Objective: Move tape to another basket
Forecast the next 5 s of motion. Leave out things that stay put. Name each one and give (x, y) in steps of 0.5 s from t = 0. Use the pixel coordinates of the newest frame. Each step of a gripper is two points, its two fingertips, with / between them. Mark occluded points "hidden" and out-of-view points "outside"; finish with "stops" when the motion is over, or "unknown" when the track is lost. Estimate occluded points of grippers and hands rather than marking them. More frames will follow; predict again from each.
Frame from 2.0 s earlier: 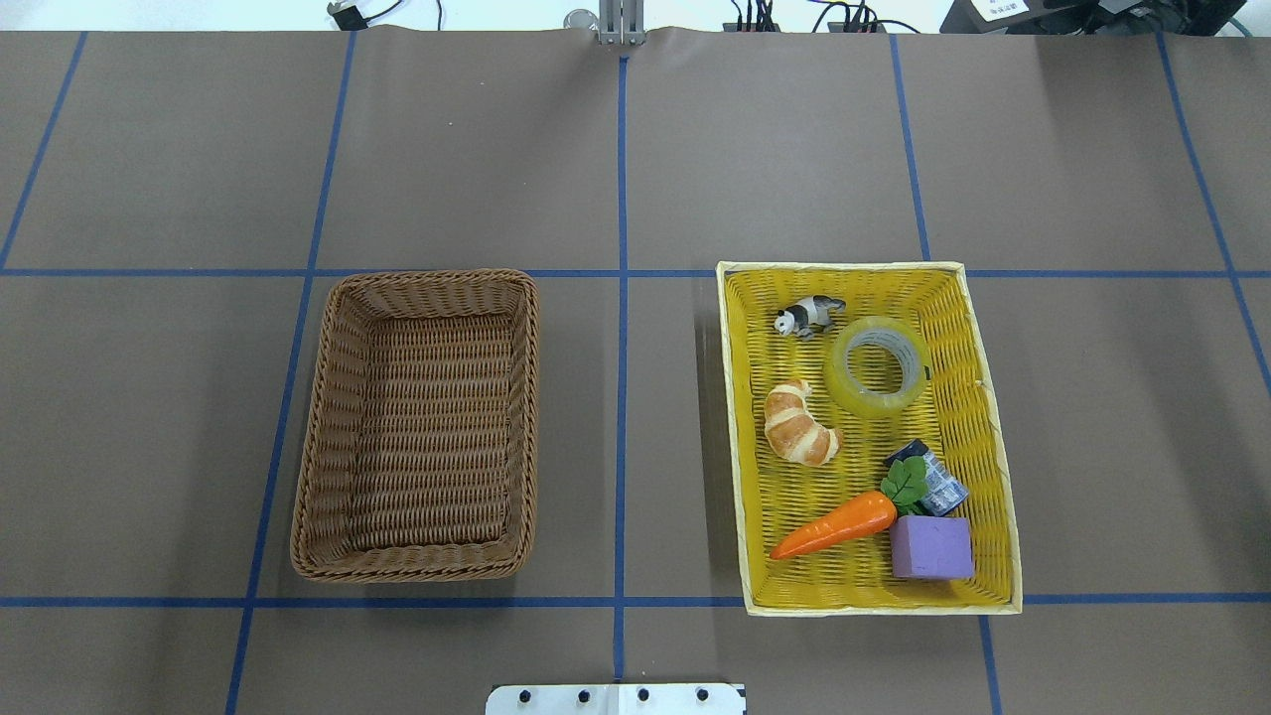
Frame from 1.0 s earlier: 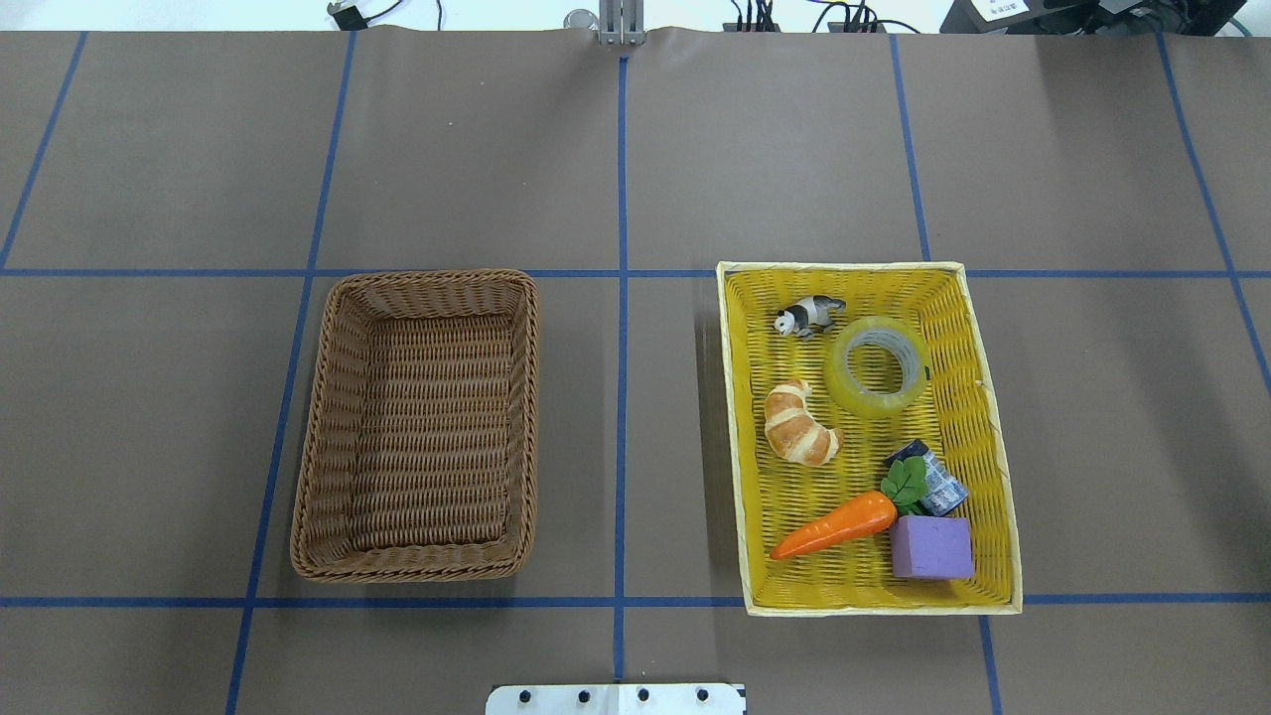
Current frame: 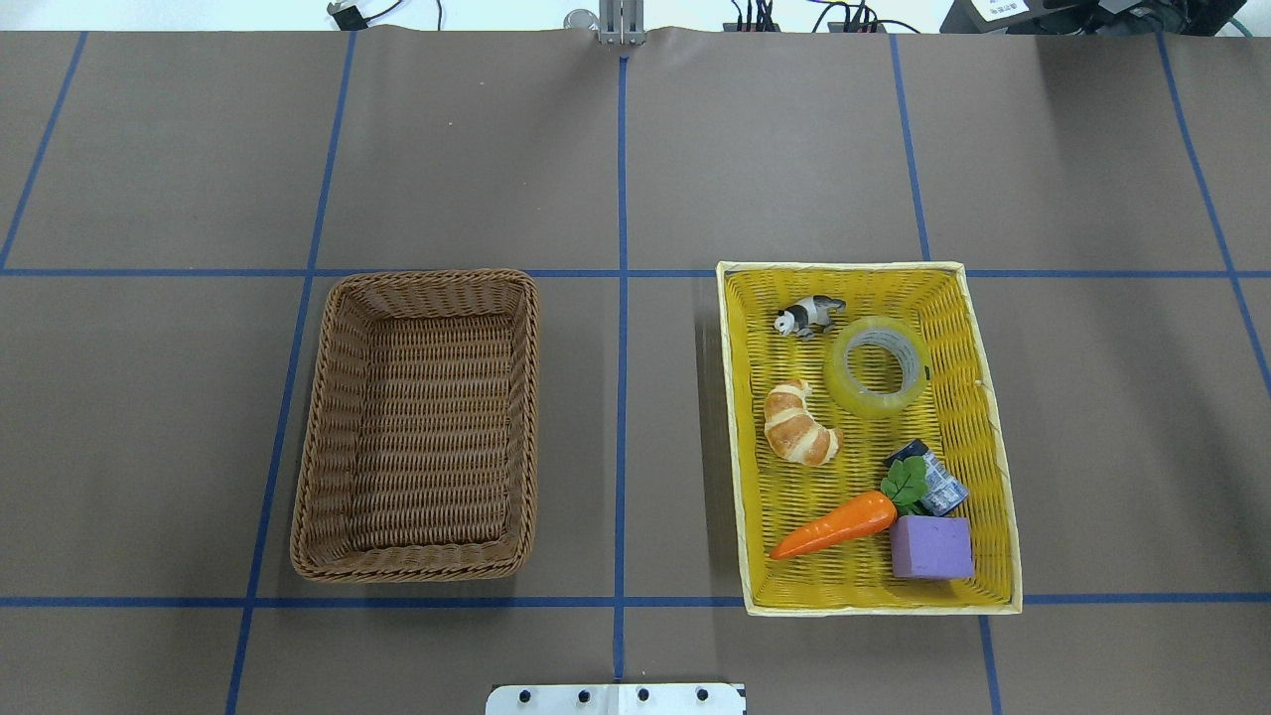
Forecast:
yellow tape roll: (876, 365) (876, 365) (876, 365) (876, 365) (876, 365) (876, 365) (880, 366) (931, 276) (867, 223) (791, 173) (710, 153)
robot's left gripper: outside outside outside outside outside outside outside outside outside (83, 132)/(135, 146) (310, 151)/(359, 154)
robot's right gripper: outside (1200, 150)/(1249, 111) (997, 183)/(1054, 149) (901, 260)/(964, 223) (883, 334)/(937, 296) (881, 369)/(925, 336) (900, 355)/(916, 342) (949, 268)/(964, 258) (930, 171)/(947, 162) (842, 150)/(859, 144) (723, 134)/(740, 130)

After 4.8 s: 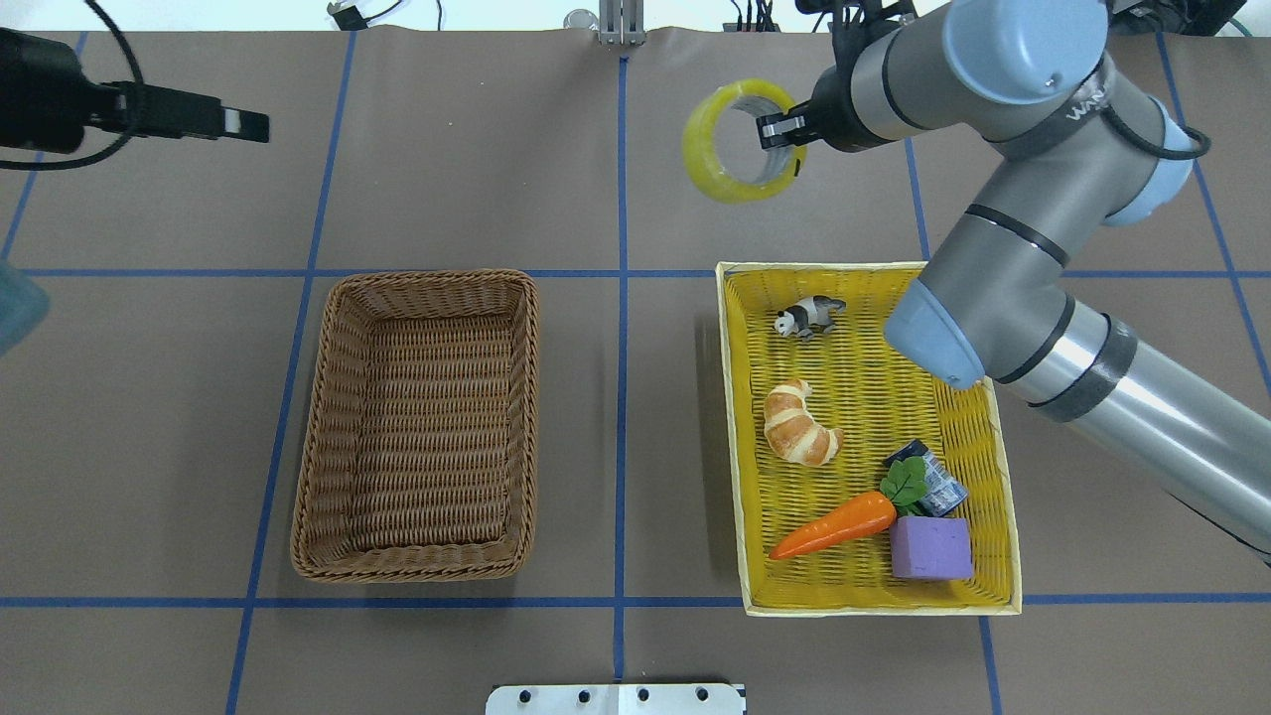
yellow tape roll: (743, 141) (651, 175) (560, 209) (550, 216) (541, 223) (537, 224) (533, 223) (524, 229) (483, 254) (450, 287) (445, 319)
robot's left gripper: (227, 130)/(275, 133) (415, 200)/(464, 208) (440, 204)/(486, 213) (447, 202)/(494, 208) (468, 207)/(515, 213) (492, 203)/(520, 205) (486, 202)/(515, 203) (478, 221)/(503, 207) (428, 257)/(442, 224) (403, 301)/(415, 272) (413, 353)/(427, 333)
robot's right gripper: (766, 140)/(784, 135) (651, 153)/(668, 147) (587, 201)/(605, 194) (566, 219)/(584, 212) (565, 213)/(583, 207) (549, 221)/(585, 209) (565, 215)/(642, 193) (742, 129)/(819, 124) (961, 86)/(1038, 76) (1197, 111)/outside outside

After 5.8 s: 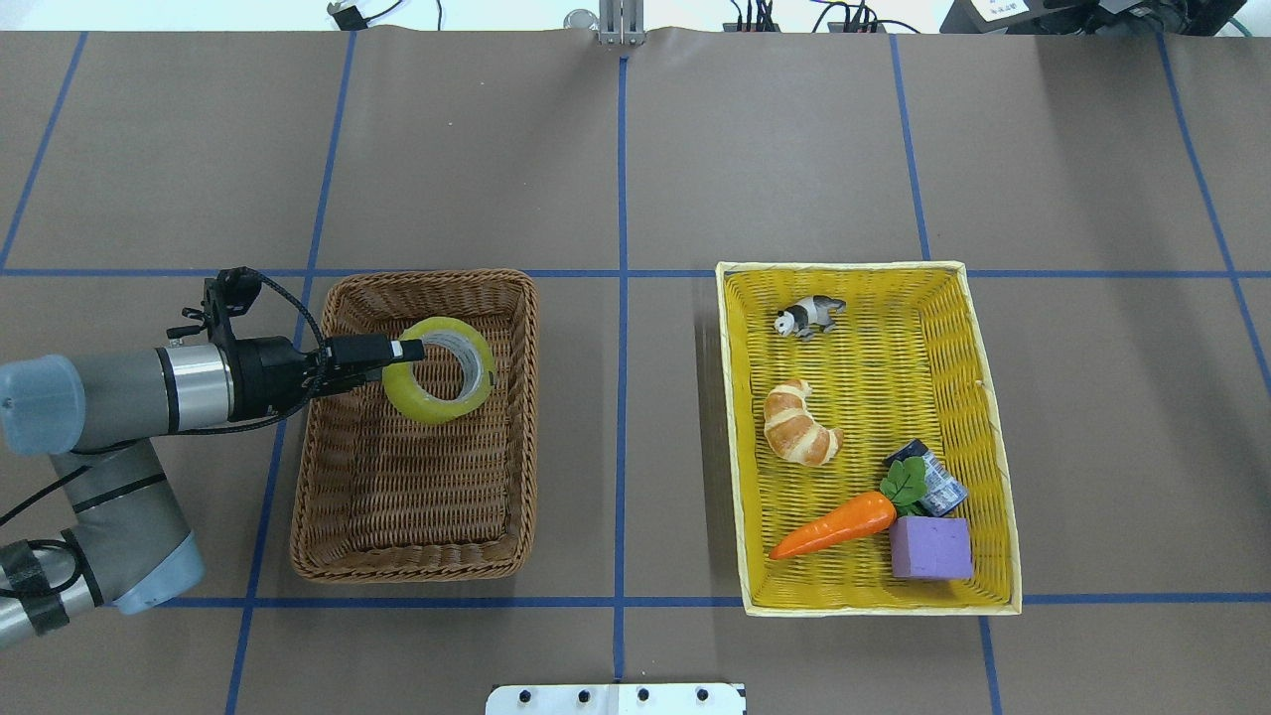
robot's left gripper: (402, 363)/(423, 349) (371, 330)/(403, 327) (280, 241)/(317, 241) (82, 153)/(138, 169) outside outside outside outside outside outside outside

